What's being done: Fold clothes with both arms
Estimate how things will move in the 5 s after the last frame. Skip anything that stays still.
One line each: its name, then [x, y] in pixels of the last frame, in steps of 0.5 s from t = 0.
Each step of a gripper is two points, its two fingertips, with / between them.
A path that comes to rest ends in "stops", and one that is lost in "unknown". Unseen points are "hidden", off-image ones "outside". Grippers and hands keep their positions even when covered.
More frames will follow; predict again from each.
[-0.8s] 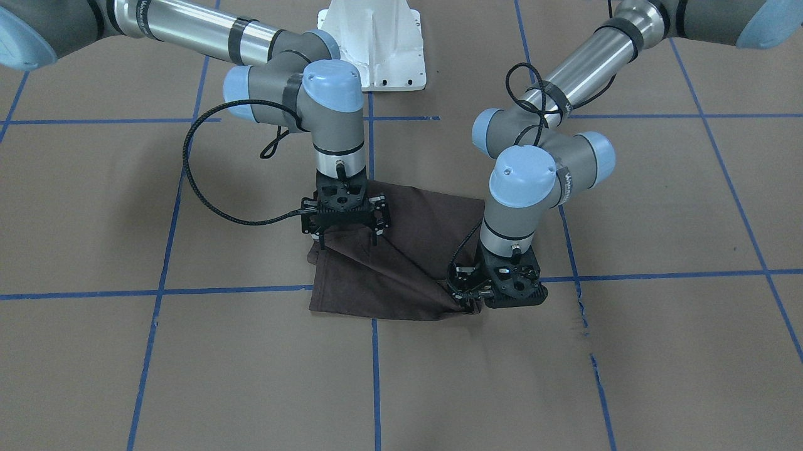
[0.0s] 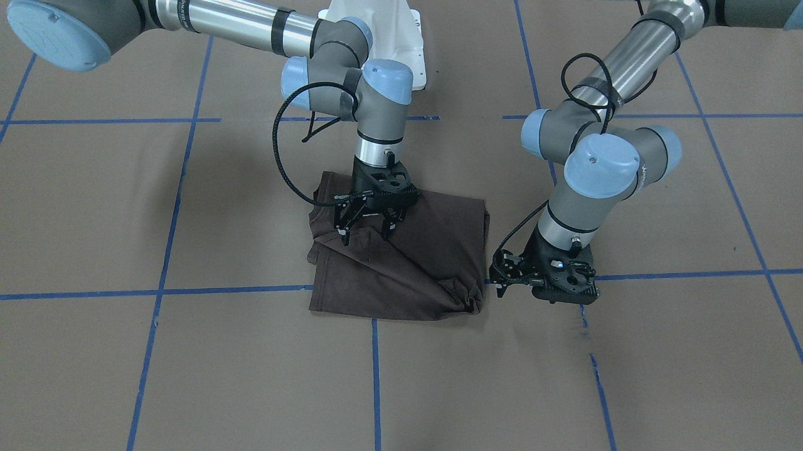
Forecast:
robot's left gripper: [547, 300]/[500, 295] [549, 299]/[501, 294] [549, 299]/[502, 294] [549, 299]/[502, 294] [548, 299]/[501, 293] [548, 299]/[500, 293] [544, 294]/[497, 287] [568, 254]/[521, 245] [678, 228]/[624, 214] outside/[752, 186] outside/[799, 165]
robot's right gripper: [384, 238]/[345, 243] [384, 233]/[354, 238] [374, 237]/[356, 240] [360, 249]/[360, 249] [336, 281]/[335, 281] [334, 307]/[318, 308] [343, 309]/[291, 318] [253, 292]/[192, 307] [89, 241]/[19, 258] outside outside

